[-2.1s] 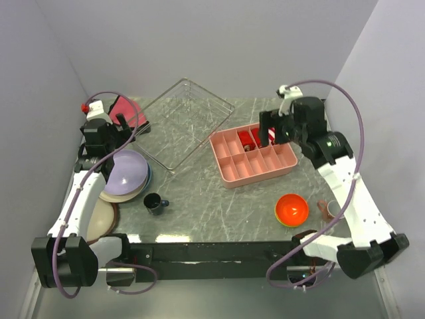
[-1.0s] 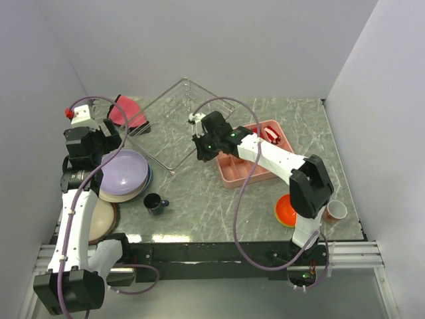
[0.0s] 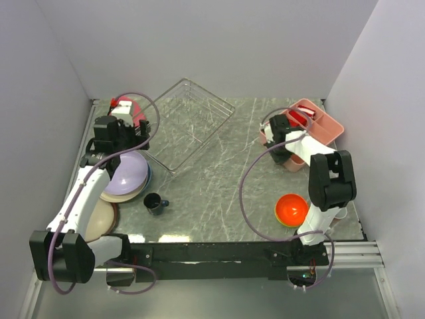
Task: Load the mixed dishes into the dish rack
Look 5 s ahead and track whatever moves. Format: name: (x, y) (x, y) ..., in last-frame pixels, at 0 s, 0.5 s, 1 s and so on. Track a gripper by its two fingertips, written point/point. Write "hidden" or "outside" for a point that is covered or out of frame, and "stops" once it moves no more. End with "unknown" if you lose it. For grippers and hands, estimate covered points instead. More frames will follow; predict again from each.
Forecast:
wire dish rack: (180, 125) (180, 125) (180, 125) (180, 125) (183, 126) (200, 131) (212, 136) (213, 142) stops
robot's left gripper: (126, 134)/(149, 136) (139, 135)/(159, 139) (124, 103)/(145, 104) (129, 116)/(146, 117) (139, 120)/(143, 120) (163, 132)/(163, 132) (174, 146)/(174, 146) (174, 156)/(174, 156) (157, 143)/(170, 146) (156, 188)/(159, 205) (156, 203)/(158, 216)
robot's right gripper: (280, 163)/(280, 163) (268, 143)/(284, 136) (211, 132)/(228, 132) (207, 129)/(224, 131) (206, 130)/(222, 133) (220, 142)/(235, 141) (229, 126)/(248, 123) (243, 136)/(261, 132) (243, 132)/(264, 127) (238, 145)/(257, 135) (242, 151)/(261, 140)

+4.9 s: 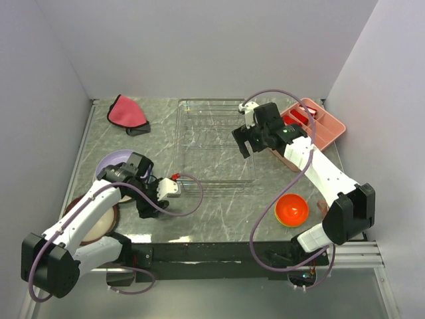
dark blue mug: (155, 203) (155, 203) (157, 194) (179, 157) (193, 149) (200, 148) (202, 135) (207, 137) (207, 138) (208, 137) (208, 133)
robot's left gripper: (157, 203)/(158, 216) (157, 204)/(158, 208) (157, 201)/(157, 201) (176, 161)/(176, 161) (198, 145)/(198, 145) (202, 155)/(202, 155) (206, 145)/(206, 145) (210, 147)/(210, 147) (210, 150)/(210, 150) (212, 147)/(212, 147) (214, 146)/(214, 146)
robot's right gripper: (242, 151)/(261, 140) (242, 151)/(260, 140) (236, 151)/(254, 141) (215, 130)/(224, 135) (222, 133)/(227, 143) (226, 123)/(230, 137) (224, 137)/(228, 149) (221, 134)/(223, 144) (219, 135)/(221, 144) (218, 135)/(219, 142) (217, 138)/(218, 140)

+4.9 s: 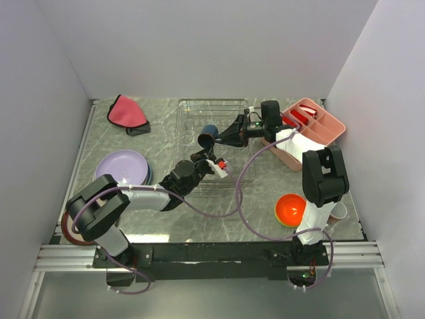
dark blue mug: (209, 136) (207, 122) (205, 92) (203, 100) (197, 106) (191, 110) (189, 112) stops
robot's left gripper: (213, 146)/(213, 146) (205, 129)/(217, 143) (167, 120)/(188, 136) (152, 127)/(173, 139) (150, 123)/(172, 132) (161, 109)/(182, 115) (161, 106)/(183, 111) (162, 105)/(176, 108) (180, 106)/(180, 106) (187, 107)/(187, 107) (193, 110)/(193, 110)
robot's right gripper: (217, 137)/(219, 142) (217, 125)/(217, 126) (213, 97)/(214, 97) (209, 101)/(210, 100) (204, 109)/(205, 107) (199, 113)/(200, 111) (196, 117)/(202, 106) (200, 105)/(205, 97) (212, 102)/(215, 100) (241, 97)/(250, 92) (263, 110)/(274, 105)

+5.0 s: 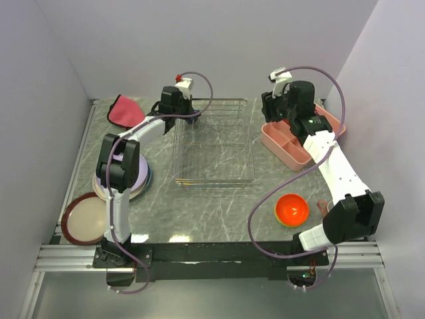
robot's left gripper: (193, 110)/(193, 110) (188, 107)/(188, 107) (183, 104)/(183, 104) (182, 103)/(182, 103) (188, 109)/(188, 109) (190, 111)/(194, 112) (177, 85)/(190, 88) (181, 90)/(193, 93) (192, 96)/(204, 101) (193, 99)/(205, 104) (193, 100)/(206, 105)
robot's right gripper: (263, 110)/(274, 105) (263, 111)/(275, 106) (263, 117)/(275, 112) (264, 117)/(277, 112) (281, 125)/(297, 121) (295, 146)/(314, 139) (314, 202)/(332, 194) (321, 219)/(337, 215) (321, 220)/(334, 217) (324, 215)/(338, 211) (329, 213)/(336, 211)

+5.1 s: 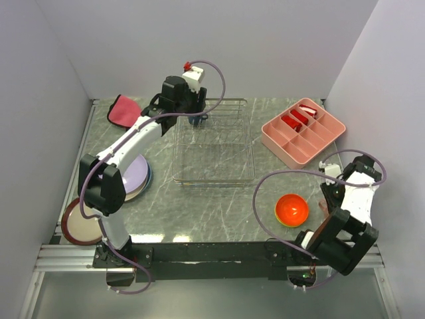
salmon pink mug: (331, 210) (331, 159) (260, 117) (227, 110) (220, 111) (216, 112) (219, 112) (220, 120) (219, 136) (220, 138) (223, 141)
robot's left gripper: (193, 100)/(206, 105) (196, 108)/(211, 115) (200, 123)/(208, 129) (202, 116)/(208, 120) (207, 118)/(209, 120) (213, 119)/(213, 121) (214, 118)/(215, 120) (210, 121)/(213, 125) (209, 139)/(211, 145) (212, 137)/(213, 144) (216, 139)/(217, 146)
robot's right gripper: (330, 213)/(335, 212) (335, 170)/(335, 170) (265, 119)/(265, 119) (233, 109)/(233, 109) (228, 106)/(228, 106) (222, 111)/(222, 111) (222, 112)/(223, 114) (235, 114)/(239, 108) (230, 131)/(233, 121) (225, 137)/(226, 128) (221, 135)/(221, 130)

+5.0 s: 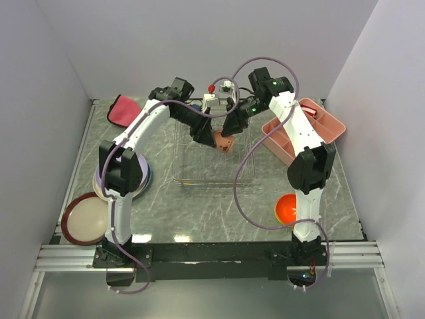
salmon pink mug: (223, 141) (222, 136) (218, 117) (211, 108) (211, 107) (208, 106) (209, 107) (212, 108) stops
robot's left gripper: (216, 139)/(217, 146) (210, 135)/(214, 142) (172, 112)/(189, 116) (171, 117)/(187, 122) (178, 120)/(193, 125) (182, 103)/(196, 107) (182, 115)/(195, 117) (178, 105)/(194, 107) (127, 102)/(149, 109) (134, 141)/(153, 151) (132, 151)/(150, 161)
robot's right gripper: (221, 135)/(221, 131) (220, 132)/(220, 130) (221, 110)/(222, 109) (215, 106)/(216, 105) (213, 104)/(214, 103) (210, 105)/(212, 103) (215, 108)/(219, 105) (219, 105)/(227, 99) (235, 109)/(250, 98) (282, 157)/(298, 149) (296, 191)/(309, 181)

